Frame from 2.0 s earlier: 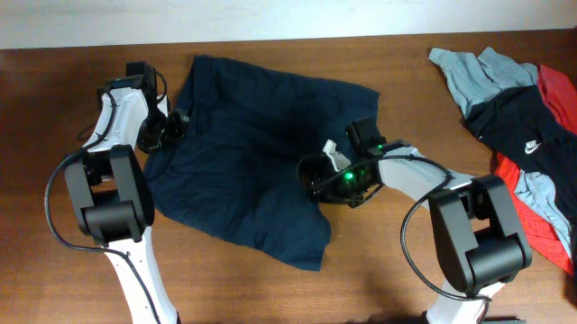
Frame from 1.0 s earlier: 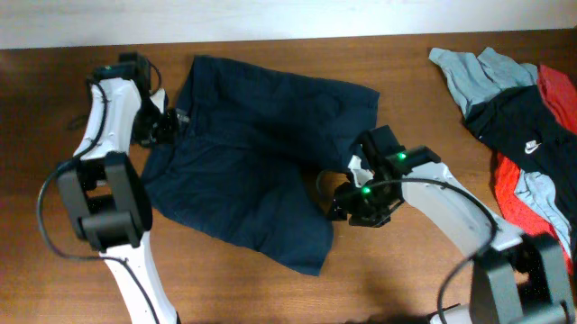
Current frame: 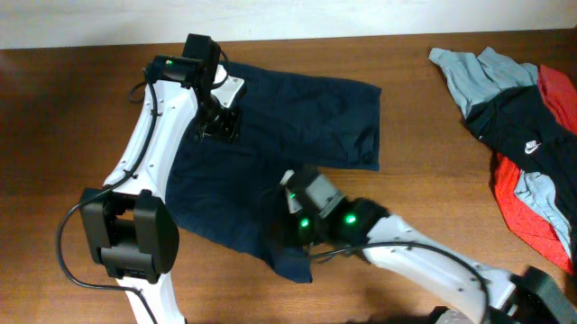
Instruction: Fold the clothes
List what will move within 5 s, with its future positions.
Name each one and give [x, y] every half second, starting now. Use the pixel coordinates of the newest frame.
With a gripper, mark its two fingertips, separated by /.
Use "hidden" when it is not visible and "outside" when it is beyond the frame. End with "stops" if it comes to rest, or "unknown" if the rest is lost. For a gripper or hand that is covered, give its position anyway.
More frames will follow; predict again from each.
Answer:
navy blue shorts: [265, 159] [265, 159] [265, 159] [265, 159] [268, 161] [278, 162] [280, 162] [288, 164] stops
robot's left gripper: [225, 134]/[239, 137] [225, 134]/[239, 137] [224, 132]/[239, 136] [224, 131]/[239, 135] [224, 131]/[239, 135] [224, 130]/[239, 134] [206, 133]/[224, 137] [195, 175]/[211, 175] [200, 176]/[215, 175] [165, 159]/[184, 157] [169, 225]/[198, 213]
robot's right gripper: [267, 232]/[273, 232] [277, 216]/[303, 215] [310, 223]/[333, 234] [297, 230]/[307, 235] [337, 211]/[337, 211] [365, 177]/[399, 180] [342, 228]/[355, 229] [378, 252]/[393, 255] [374, 241]/[401, 249] [368, 251]/[395, 261] [364, 256]/[392, 272]

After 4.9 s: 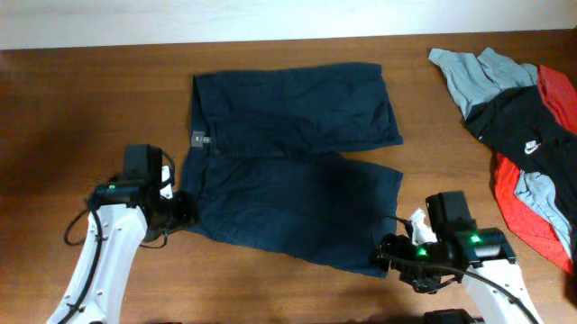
navy blue shorts: [290, 165] [293, 166] [292, 168] [291, 168] [286, 188] [284, 198] [271, 186] [269, 175] [278, 176] [297, 181] [295, 181]
robot's left gripper: [166, 227]/[195, 217] [191, 219]/[202, 214] [199, 224]/[200, 224] [199, 229]/[200, 228] [191, 227]/[192, 226] [176, 190]/[177, 190] [175, 154]/[190, 151] [168, 145]/[188, 144] [161, 176]/[181, 171] [167, 190]/[185, 185] [160, 138]/[190, 133]
robot's right gripper: [370, 260]/[399, 276] [360, 255]/[386, 271] [358, 259]/[381, 282] [369, 255]/[369, 255] [411, 253]/[412, 253] [396, 178]/[396, 178] [356, 132]/[369, 136] [360, 155]/[382, 160] [358, 182]/[383, 189] [399, 213]/[415, 216] [387, 175]/[418, 186]

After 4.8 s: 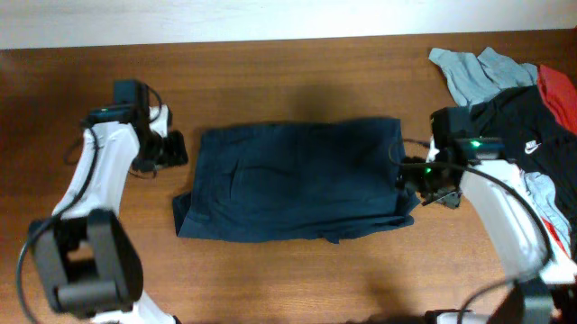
navy blue shorts: [295, 181] [294, 181] [293, 181] [292, 179] [290, 178] [289, 176] [291, 176] [292, 176] [286, 178] [279, 179] [279, 179]
robot's left gripper: [168, 168]/[187, 163] [198, 128]/[224, 130] [212, 143]/[212, 143] [174, 129]/[193, 130] [206, 162]/[215, 163] [165, 167]/[173, 166] [219, 140]/[229, 140] [243, 209]/[253, 210] [228, 231]/[237, 228] [190, 184]/[206, 179] [153, 193]/[177, 180]
robot's right gripper: [399, 187]/[432, 198] [380, 175]/[412, 184] [381, 177]/[411, 185] [370, 189]/[390, 192] [340, 194]/[341, 195] [371, 203]/[372, 204] [364, 149]/[364, 149] [327, 160]/[327, 160] [384, 145]/[385, 146] [410, 154]/[410, 155] [397, 186]/[412, 191]

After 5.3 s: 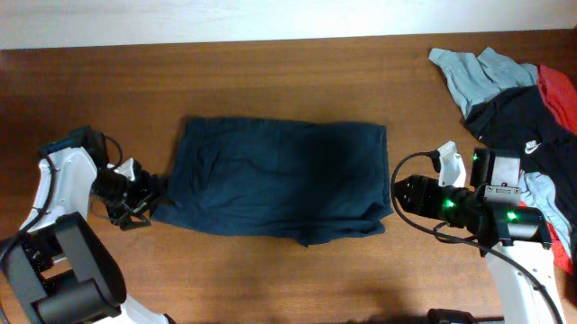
robot's left gripper: [152, 222]/[175, 204] [149, 208]/[172, 192] [140, 149]/[169, 139] [144, 173]/[184, 157] [148, 239]/[178, 210] [168, 199]/[193, 174] [185, 184]/[185, 184] [171, 196]/[171, 196] [167, 196]/[167, 196] stops
robot's right gripper: [393, 187]/[414, 192] [388, 199]/[410, 206] [387, 198]/[411, 200] [382, 206]/[416, 207] [378, 203]/[411, 209] [379, 200]/[412, 204] [383, 207]/[418, 213] [388, 206]/[417, 221] [364, 197]/[383, 208] [340, 198]/[358, 202] [340, 196]/[346, 197]

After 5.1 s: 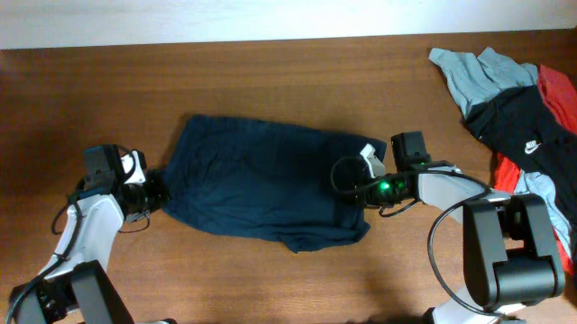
navy blue shorts: [272, 183] [307, 184] [293, 180] [279, 176] [244, 178] [210, 180] [203, 180] [203, 181] [201, 181] [191, 183] [187, 183]
robot's left gripper: [166, 196]/[166, 195] [108, 133]/[139, 122] [110, 137]/[140, 126] [112, 142]/[142, 131] [112, 143]/[143, 132] [112, 143]/[143, 132] [108, 142]/[139, 131] [93, 134]/[134, 123] [180, 146]/[205, 147] [135, 165]/[135, 165] [126, 165]/[142, 159]
robot's right gripper: [343, 198]/[343, 199] [393, 193]/[393, 193] [381, 160]/[382, 160] [298, 176]/[298, 176] [246, 154]/[247, 154] [211, 180]/[212, 179] [177, 241]/[184, 228] [232, 181]/[258, 160] [240, 199]/[260, 178] [221, 177]/[238, 162] [238, 214]/[242, 211]

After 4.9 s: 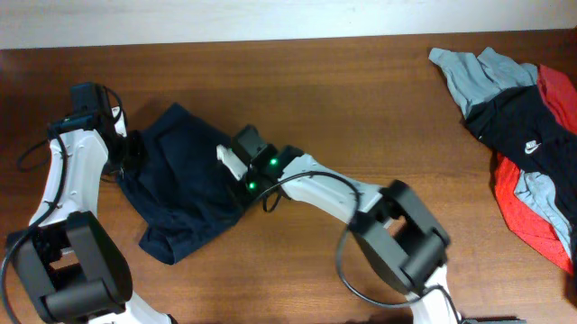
navy blue shorts: [187, 183] [188, 184] [195, 185] [202, 187] [208, 188] [207, 188] [206, 189] [207, 187] [207, 187] [207, 199] [293, 186]
robot's left gripper: [129, 164]/[139, 161] [121, 152]/[145, 145] [189, 122]/[191, 122] [178, 155]/[178, 155] [144, 132]/[149, 131] [177, 172]/[181, 171] [163, 176]/[169, 174] [146, 124]/[159, 120] [126, 114]/[143, 109] stops
robot's right gripper: [231, 202]/[236, 198] [239, 196]/[249, 187] [238, 164]/[244, 161] [253, 193]/[253, 193] [281, 176]/[282, 176] [223, 202]/[223, 201] [240, 259]/[240, 258] [281, 144]/[307, 132] [264, 160]/[283, 155] [271, 194]/[272, 194] [342, 172]/[364, 167]

